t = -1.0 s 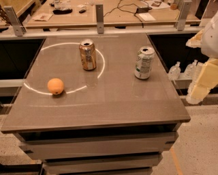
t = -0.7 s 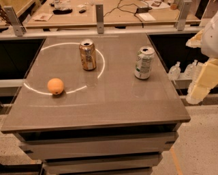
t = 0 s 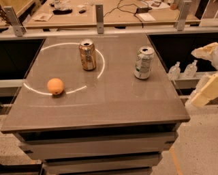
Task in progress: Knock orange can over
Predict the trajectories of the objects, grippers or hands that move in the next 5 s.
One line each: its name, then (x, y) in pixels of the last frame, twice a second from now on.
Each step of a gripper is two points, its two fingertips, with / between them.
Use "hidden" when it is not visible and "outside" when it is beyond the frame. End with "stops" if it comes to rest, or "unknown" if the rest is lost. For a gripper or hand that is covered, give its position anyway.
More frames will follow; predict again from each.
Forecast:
robot gripper: (188, 106)/(192, 53) (168, 98)/(177, 48) (147, 91)/(161, 43) (130, 85)/(148, 39) (119, 85)/(139, 38) (120, 86)/(137, 44) (122, 80)/(134, 43) (118, 72)/(126, 36) (114, 70)/(122, 37) (109, 73)/(117, 41) (103, 76)/(112, 45)

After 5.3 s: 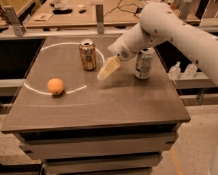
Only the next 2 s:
white and green soda can: (144, 63) (144, 63) (144, 63) (143, 60) (140, 53)
robot gripper: (99, 78)/(109, 48) (94, 79)/(105, 51) (89, 77)/(103, 51) (85, 73)/(100, 47) (84, 75)/(99, 49)

